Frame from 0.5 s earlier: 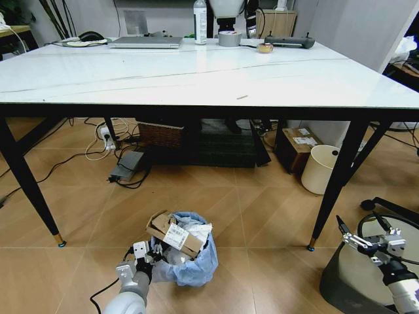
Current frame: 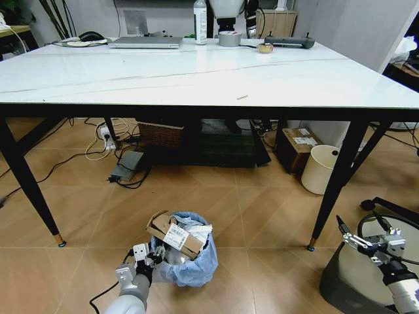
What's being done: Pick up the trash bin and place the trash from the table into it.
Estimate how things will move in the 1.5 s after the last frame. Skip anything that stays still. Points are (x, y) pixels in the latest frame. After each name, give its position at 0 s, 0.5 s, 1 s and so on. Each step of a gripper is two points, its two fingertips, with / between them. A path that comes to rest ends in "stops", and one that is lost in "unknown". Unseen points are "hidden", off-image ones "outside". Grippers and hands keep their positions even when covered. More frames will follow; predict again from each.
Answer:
robot's left gripper: (153, 243)/(163, 240) (147, 250)/(168, 244) (145, 256)/(167, 250) (145, 251)/(169, 246)

